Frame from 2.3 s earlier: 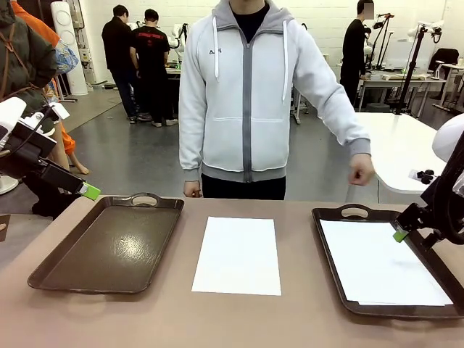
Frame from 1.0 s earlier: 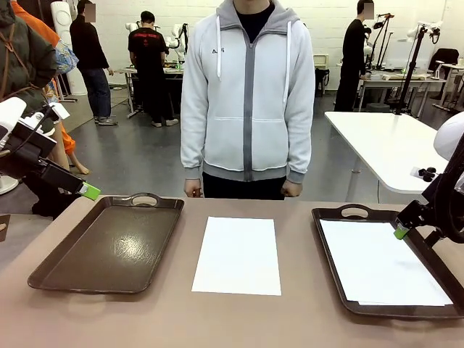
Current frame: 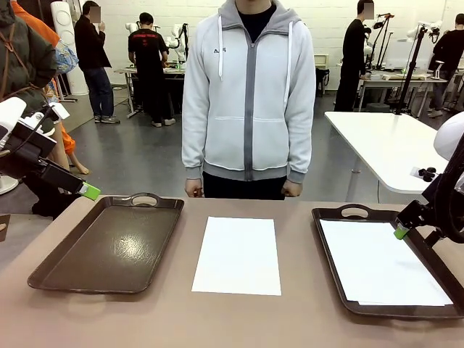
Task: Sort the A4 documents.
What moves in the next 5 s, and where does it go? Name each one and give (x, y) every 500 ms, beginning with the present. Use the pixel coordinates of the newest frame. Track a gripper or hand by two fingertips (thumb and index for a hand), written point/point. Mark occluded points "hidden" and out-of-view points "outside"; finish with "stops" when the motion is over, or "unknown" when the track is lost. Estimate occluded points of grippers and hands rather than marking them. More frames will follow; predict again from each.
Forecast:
white A4 sheet: (239, 254) (239, 254) (239, 254) (239, 254) (239, 254) (239, 254) (239, 254) (237, 254) (235, 253) (233, 252) (222, 197)
hand on the left: (199, 196)/(193, 196) (200, 196)/(193, 196) (202, 196)/(194, 196) (202, 196)/(194, 196) (202, 196)/(194, 196) (202, 196)/(194, 196) (202, 196)/(194, 196) (204, 200)/(196, 201) (206, 205)/(200, 207) (209, 210)/(203, 213) (204, 150)/(204, 156)
hand on the right: (282, 193)/(289, 196) (282, 193)/(289, 196) (282, 193)/(289, 196) (283, 193)/(290, 196) (283, 193)/(290, 196) (282, 193)/(289, 196) (282, 193)/(289, 196) (278, 195)/(283, 203) (273, 198)/(275, 211) (268, 202)/(268, 219) (246, 177)/(234, 198)
robot's right gripper: (426, 246)/(398, 238) (424, 242)/(396, 236) (367, 194)/(348, 203) (340, 169)/(334, 178) (359, 177)/(357, 181) stops

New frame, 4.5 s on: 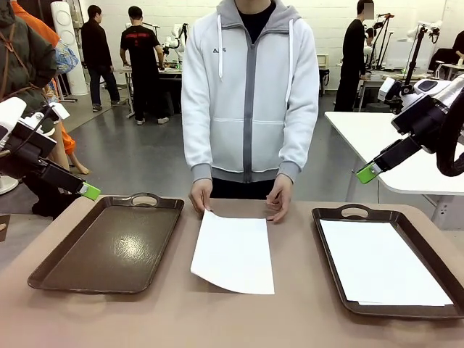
white A4 sheet: (233, 252) (222, 197) (225, 182) (226, 167) (226, 154) (231, 154) (235, 153) (239, 153) (243, 154) (245, 156) (246, 158)
hand on the left: (209, 210)/(203, 213) (204, 150)/(204, 156) (200, 151)/(196, 155) (200, 151)/(194, 154) (200, 152)/(193, 155) (178, 168)/(163, 177) (155, 183)/(134, 199) (153, 185)/(130, 201) (156, 183)/(133, 198) (158, 181)/(134, 196) (160, 181)/(138, 196)
hand on the right: (268, 202)/(268, 219) (246, 177)/(234, 198) (248, 168)/(247, 178) (252, 160)/(253, 164) (259, 154)/(249, 161) (264, 154)/(254, 161) (269, 155)/(259, 162) (273, 155)/(262, 161) (276, 155)/(266, 161) (278, 156)/(271, 162) (277, 156)/(275, 164)
robot's left gripper: (97, 196)/(85, 187) (97, 196)/(85, 187) (97, 196)/(85, 187) (97, 196)/(85, 187) (97, 196)/(85, 187) (97, 196)/(85, 187) (97, 196)/(85, 187) (97, 196)/(85, 187) (97, 196)/(85, 187) (97, 196)/(85, 187) (124, 178)/(111, 179)

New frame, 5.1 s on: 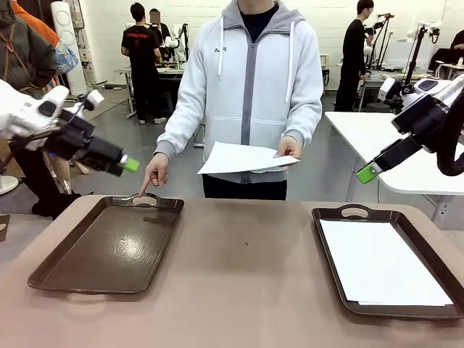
white A4 sheet: (246, 158) (244, 157) (243, 157) (243, 157) (244, 158) (245, 159) (245, 161) (245, 167) (240, 176) (231, 182) (227, 184)
hand on the right: (277, 157)/(276, 164) (273, 155)/(276, 162) (272, 154)/(277, 161) (271, 154)/(277, 160) (272, 154)/(278, 161) (272, 155)/(279, 161) (273, 155)/(280, 162) (277, 156)/(282, 163) (274, 163)/(275, 169) (266, 177)/(267, 180) (275, 187)/(279, 190)
robot's left gripper: (136, 169)/(124, 174) (184, 142)/(176, 158) (214, 148)/(205, 169) (220, 147)/(213, 171) (222, 149)/(217, 175) (225, 156)/(222, 169) (222, 162)/(222, 162) stops

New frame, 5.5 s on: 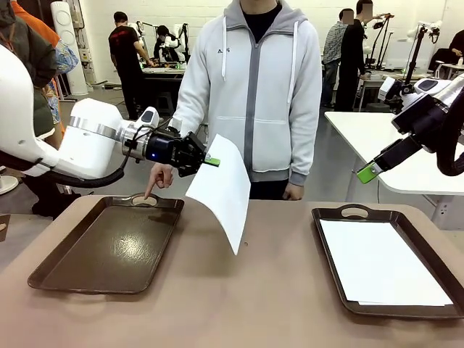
white A4 sheet: (224, 186) (186, 195) (157, 205) (148, 216) (138, 229) (129, 238) (126, 238) (124, 240) (122, 242) stops
hand on the left: (167, 184)/(145, 199) (167, 184)/(145, 199) (167, 184)/(146, 199) (168, 184)/(146, 199) (168, 185)/(146, 199) (167, 185)/(146, 199) (167, 185)/(146, 199) (167, 185)/(146, 199) (167, 184)/(146, 199) (167, 184)/(146, 198) (181, 179)/(167, 185)
robot's left gripper: (220, 165)/(220, 165) (186, 167)/(186, 168) (150, 179)/(150, 180) (139, 193)/(139, 193) (124, 208)/(124, 208) (114, 220)/(114, 220) (110, 221)/(110, 221) (109, 224)/(108, 224) (109, 221)/(98, 228) (109, 216)/(88, 230) (109, 214)/(86, 229)

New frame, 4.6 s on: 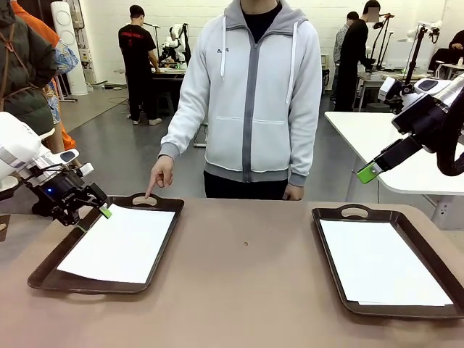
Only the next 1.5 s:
hand on the left: (167, 183)/(146, 198) (185, 177)/(173, 182) (201, 184)/(195, 187) (205, 193)/(200, 196)

